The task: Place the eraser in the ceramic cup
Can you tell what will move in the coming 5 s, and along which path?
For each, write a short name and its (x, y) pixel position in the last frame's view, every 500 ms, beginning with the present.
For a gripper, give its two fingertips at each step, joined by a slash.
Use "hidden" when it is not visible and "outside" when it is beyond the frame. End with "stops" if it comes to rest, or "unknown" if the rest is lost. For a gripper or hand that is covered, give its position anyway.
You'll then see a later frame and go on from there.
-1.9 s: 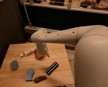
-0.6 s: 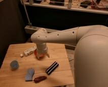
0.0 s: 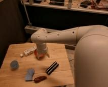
robot's right gripper: (38, 57)/(49, 56) (38, 57)/(49, 56) (41, 57)/(51, 58) (43, 56)/(52, 59) (42, 56)/(52, 59) (43, 55)/(52, 57) (44, 52)/(54, 52) (49, 53)/(57, 49) (47, 52)/(52, 46) (48, 52)/(51, 45) (54, 57)/(53, 49)

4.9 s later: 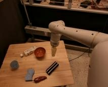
robot's right gripper: (52, 56)/(52, 48) (56, 57)/(52, 49) (55, 57)/(51, 49) (56, 60)/(49, 52) (56, 63)/(50, 56) (56, 66)/(49, 59) (59, 67)/(52, 60) (58, 68)/(51, 62) (58, 66)/(51, 60) (58, 67)/(51, 62) (59, 67)/(52, 61)

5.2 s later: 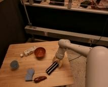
black eraser with white stripes: (52, 68) (52, 68) (52, 68) (52, 68) (52, 68) (52, 67) (51, 66) (50, 65) (50, 65) (50, 66) (50, 67)
robot's right gripper: (59, 67)/(52, 61) (58, 67)/(52, 61) (58, 67)/(52, 62) (58, 66)/(52, 62) (58, 66)/(52, 62) (57, 65)/(52, 61) (56, 63)/(51, 60) (55, 62)/(49, 58) (54, 61)/(48, 58) (54, 63)/(48, 60) (53, 64)/(47, 61)

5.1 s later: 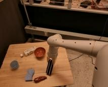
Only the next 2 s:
black eraser with white stripes: (50, 67) (48, 66) (45, 65) (41, 63) (36, 63)
robot's right gripper: (53, 64)/(47, 61) (50, 63)/(47, 61) (44, 60)/(43, 60) (39, 59)/(38, 59) (34, 59)/(33, 59)

